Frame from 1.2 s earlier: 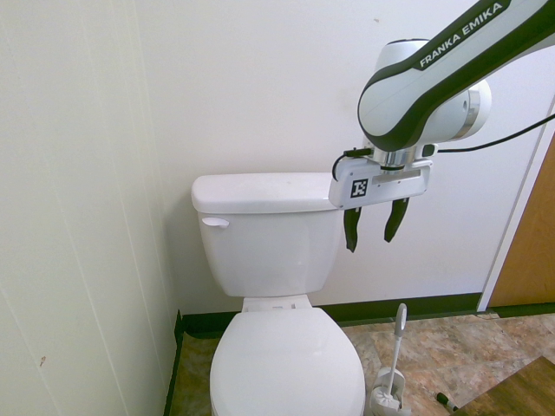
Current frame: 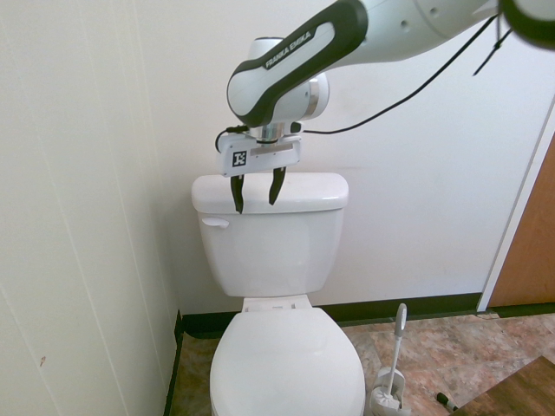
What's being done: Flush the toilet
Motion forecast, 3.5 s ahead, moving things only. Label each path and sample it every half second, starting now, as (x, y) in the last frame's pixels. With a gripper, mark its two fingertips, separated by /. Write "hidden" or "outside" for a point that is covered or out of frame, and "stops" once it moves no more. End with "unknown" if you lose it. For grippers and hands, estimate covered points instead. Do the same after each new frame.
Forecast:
robot gripper: (240, 213)/(271, 205) (214, 216)/(243, 208) (205, 214)/(229, 207) (209, 212)/(221, 209) (212, 211)/(215, 210) (210, 225)/(212, 225) (210, 231)/(212, 230) (218, 210)/(220, 209)

